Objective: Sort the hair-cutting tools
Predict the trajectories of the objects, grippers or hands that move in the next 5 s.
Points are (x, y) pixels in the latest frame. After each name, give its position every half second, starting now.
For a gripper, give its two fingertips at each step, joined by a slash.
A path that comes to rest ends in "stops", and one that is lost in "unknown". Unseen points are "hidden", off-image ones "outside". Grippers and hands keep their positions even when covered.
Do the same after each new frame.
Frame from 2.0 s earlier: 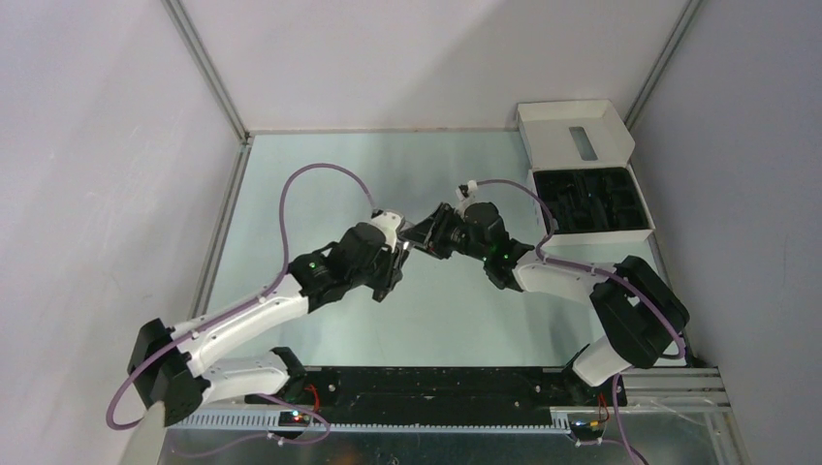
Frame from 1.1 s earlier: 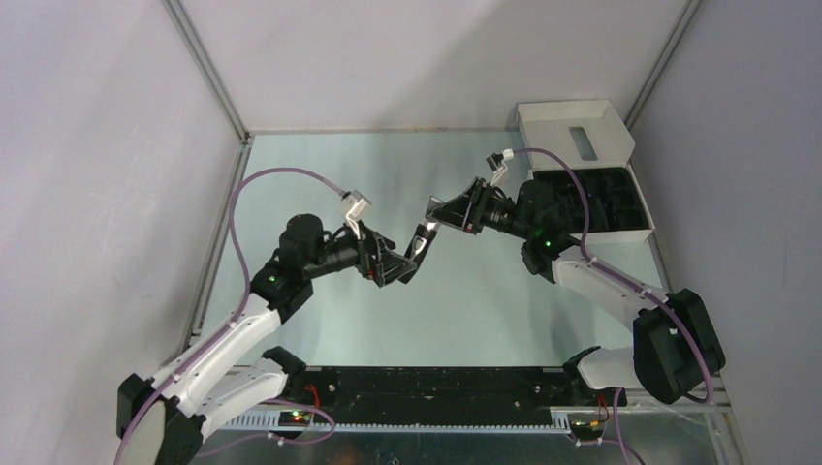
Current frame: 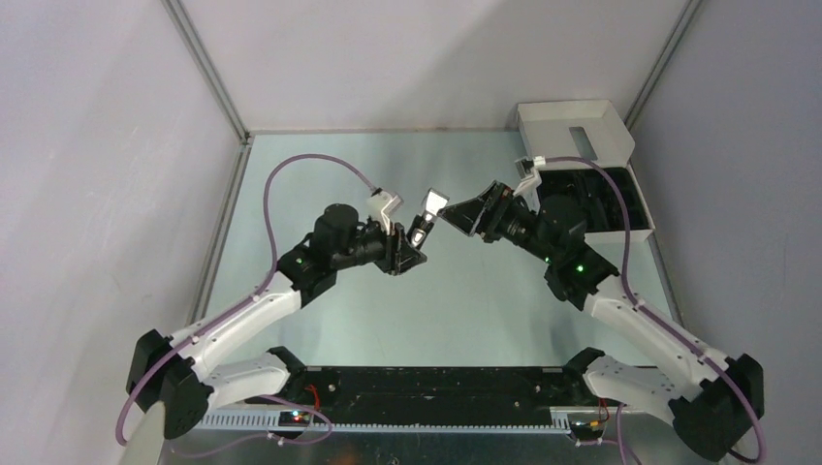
black and silver hair clipper: (421, 229) (428, 240) (428, 243) (432, 244) (479, 224) (565, 186) (606, 175) (609, 197) (605, 202) stops
robot's left gripper: (417, 250)/(426, 257) (420, 255)/(431, 264) (418, 254)/(429, 263) (416, 256)/(427, 265) (366, 216)/(402, 232) (273, 228)/(315, 224) (254, 228)/(296, 219) stops
robot's right gripper: (439, 210)/(453, 214) (434, 222)/(454, 234) (432, 221)/(446, 230) (433, 223)/(443, 230) (466, 207)/(476, 211) (566, 161)/(580, 163) (598, 154)/(613, 151) (599, 179)/(613, 176) (596, 185)/(609, 182) (595, 187)/(608, 185) (602, 176)/(621, 174)

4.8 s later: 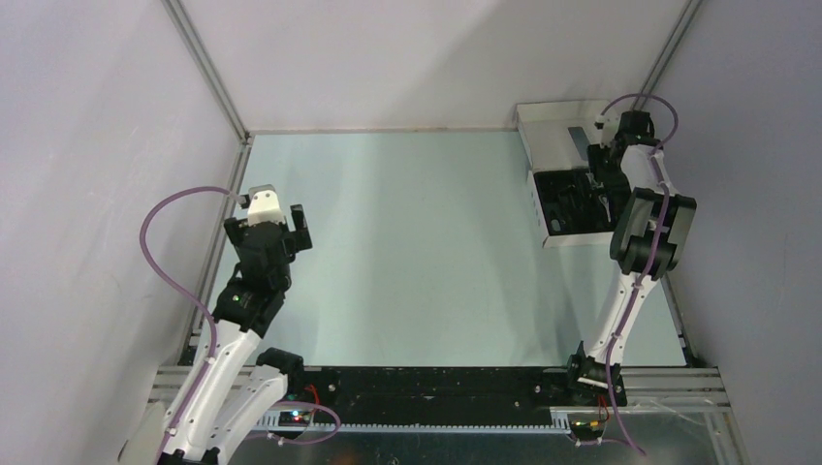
black and silver hair clipper: (604, 202) (602, 202) (601, 202) (601, 202) (601, 202) (598, 202) hidden (496, 258) (461, 271) (451, 275) (451, 275)
white lidded box with black tray: (584, 173) (584, 173) (584, 173) (584, 173) (584, 173) (583, 174) (564, 181) (493, 216) (438, 239) (429, 243) (429, 243)
robot's left gripper: (252, 230)/(293, 221) (251, 229)/(292, 220) (251, 229)/(293, 220) (253, 229)/(295, 220) (260, 229)/(301, 221) (260, 229)/(301, 221) (259, 228)/(300, 220) (260, 228)/(302, 220) (264, 230)/(306, 223) (287, 227)/(326, 219) (317, 196)/(352, 183)
robot's right gripper: (594, 185)/(612, 183) (610, 174)/(617, 173) (570, 185)/(584, 185) (533, 198)/(546, 197) (537, 212)/(548, 212) (537, 213)/(543, 213) (517, 218)/(517, 218) (450, 263)/(450, 263) (383, 289)/(385, 289) (399, 262)/(414, 258) (476, 183)/(491, 184)

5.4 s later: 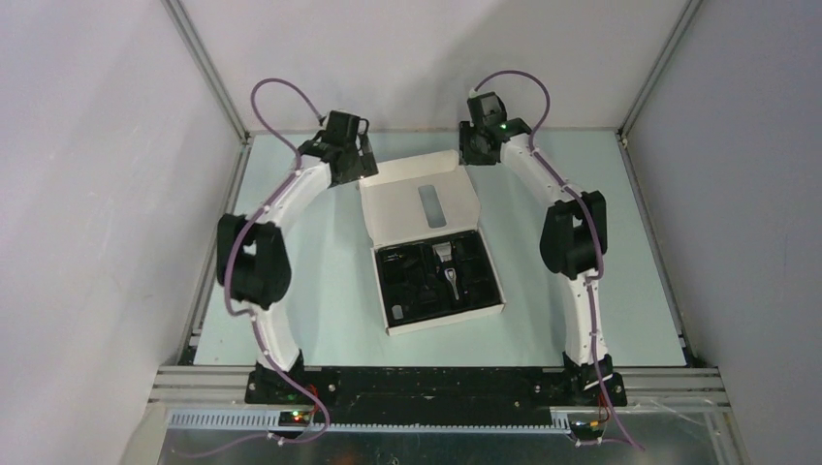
white lidded box with black tray: (429, 243) (429, 243) (431, 234) (432, 219) (429, 225) (425, 235) (423, 246) stops
robot's left gripper: (338, 181)/(368, 172) (356, 183)/(361, 182) (365, 174)/(365, 174) (371, 153)/(371, 153) (371, 166)/(374, 166) (360, 188)/(365, 188) (356, 212)/(365, 211) (356, 233)/(373, 230) (359, 238)/(382, 234) (308, 246)/(332, 232) (332, 248)/(355, 234)
robot's right gripper: (464, 162)/(477, 162) (462, 167)/(465, 167) (468, 163)/(468, 163) (483, 151)/(483, 151) (483, 161)/(483, 161) (475, 182)/(475, 182) (475, 210)/(476, 210) (478, 229)/(478, 229) (479, 229)/(485, 229) (518, 215)/(535, 218) (491, 214)/(505, 215)

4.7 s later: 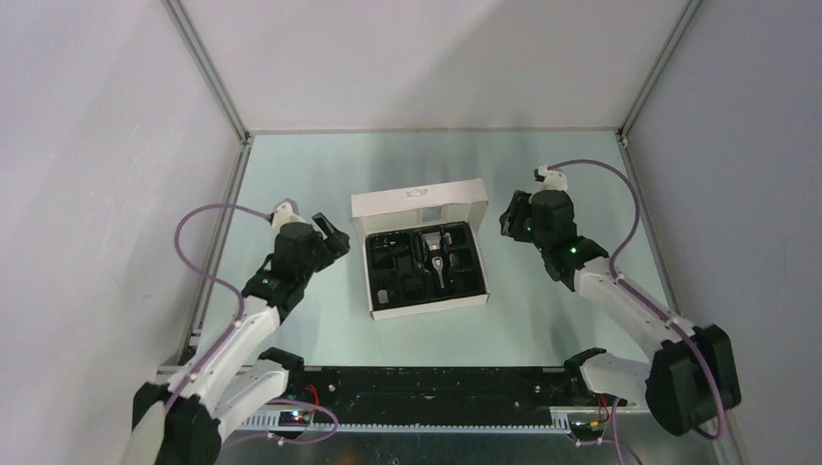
white lidded box with black tray: (423, 248) (423, 248) (424, 254) (425, 266) (426, 267) (426, 267) (429, 267) (435, 239) (436, 231) stops
robot's left gripper: (322, 250)/(345, 235) (336, 246)/(358, 232) (337, 250)/(359, 236) (333, 258)/(355, 245) (307, 244)/(336, 227) (341, 259)/(370, 241) (365, 249)/(391, 230) (369, 209)/(395, 192) (362, 261)/(392, 253) (371, 271)/(399, 260) (380, 270)/(397, 261)
robot's right gripper: (503, 217)/(518, 219) (484, 215)/(498, 216) (476, 219)/(488, 220) (485, 229)/(498, 230) (509, 217)/(526, 218) (474, 236)/(494, 241) (462, 231)/(479, 239) (478, 193)/(494, 201) (489, 246)/(508, 252) (480, 254)/(497, 261) (485, 258)/(493, 263)

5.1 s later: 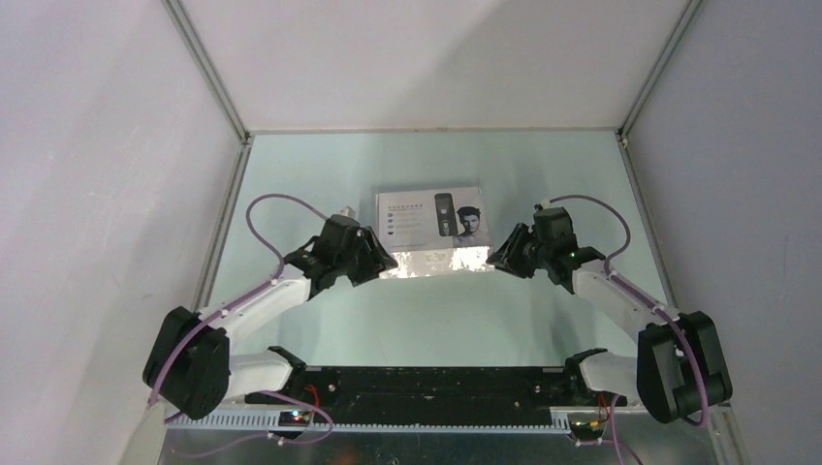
robot's left gripper: (380, 273)/(396, 264) (371, 275)/(395, 264) (354, 254)/(385, 251) (357, 249)/(389, 251) (370, 254)/(400, 257) (370, 256)/(399, 254) (371, 272)/(396, 266) (383, 274)/(402, 267) (368, 272)/(395, 267) (377, 275)/(396, 271) (380, 278)/(390, 275)
robot's right gripper: (488, 261)/(495, 265) (480, 267)/(492, 274) (482, 248)/(503, 245) (476, 247)/(496, 239) (475, 253)/(495, 246) (472, 262)/(491, 259) (474, 265)/(489, 266) (476, 266)/(487, 271) (476, 266)/(494, 271) (470, 270)/(486, 273) (477, 271)/(485, 274)

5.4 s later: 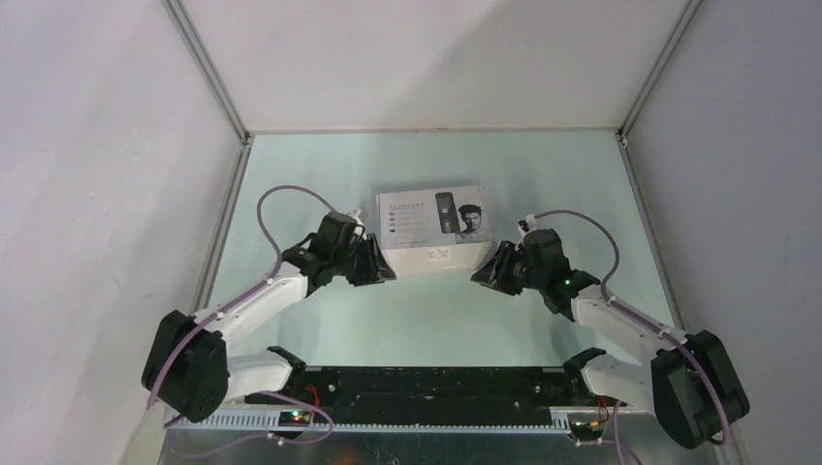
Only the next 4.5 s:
robot's left gripper: (385, 279)/(394, 276) (383, 280)/(395, 277) (366, 254)/(397, 257) (376, 250)/(405, 257) (380, 255)/(407, 260) (383, 261)/(407, 262) (383, 264)/(405, 261) stops
robot's right gripper: (473, 277)/(481, 281) (478, 273)/(490, 277) (492, 254)/(513, 253) (481, 248)/(500, 243) (480, 245)/(498, 242) (479, 247)/(495, 249) (482, 252)/(496, 260) (483, 256)/(498, 268) (483, 258)/(499, 270) (481, 261)/(497, 275)

